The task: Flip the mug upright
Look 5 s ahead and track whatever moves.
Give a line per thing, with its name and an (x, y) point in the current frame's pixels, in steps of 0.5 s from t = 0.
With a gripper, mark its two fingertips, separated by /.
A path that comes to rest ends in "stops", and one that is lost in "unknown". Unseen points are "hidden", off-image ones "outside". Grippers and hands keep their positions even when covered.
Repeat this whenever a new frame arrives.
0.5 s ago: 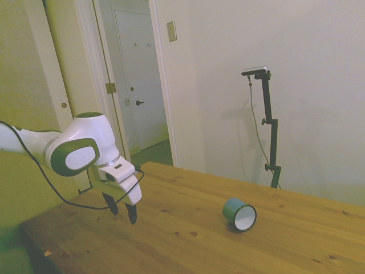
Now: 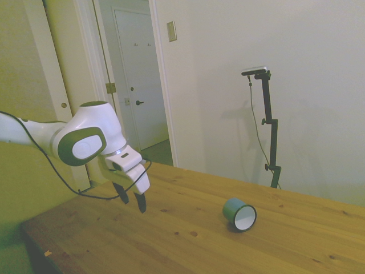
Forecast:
teal enamel mug: (240, 215) (240, 215) (240, 215) (240, 215) (240, 215) (240, 215) (240, 215) (240, 215) (240, 215) (239, 214) (233, 210)
gripper: (142, 211)/(126, 202) (183, 196)/(168, 186) (215, 196)/(200, 185) (258, 204)/(239, 187) (259, 207)/(241, 190) (252, 213)/(236, 192) (255, 219)/(242, 196) (244, 215)/(232, 192) (235, 210)/(225, 188) (233, 209)/(224, 187) (230, 204)/(224, 189)

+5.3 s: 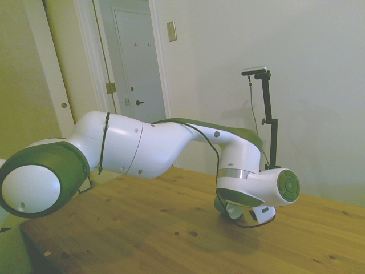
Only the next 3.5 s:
teal enamel mug: (229, 206) (222, 200) (215, 193) (209, 189) (210, 194) (210, 198) (214, 201) (216, 201)
gripper: (228, 200)/(224, 191) (226, 194)/(226, 194) (219, 185)/(219, 185) (193, 182)/(193, 182) (187, 188)/(187, 188) (203, 192)/(203, 192) (207, 195)/(207, 195) (208, 195)/(208, 195)

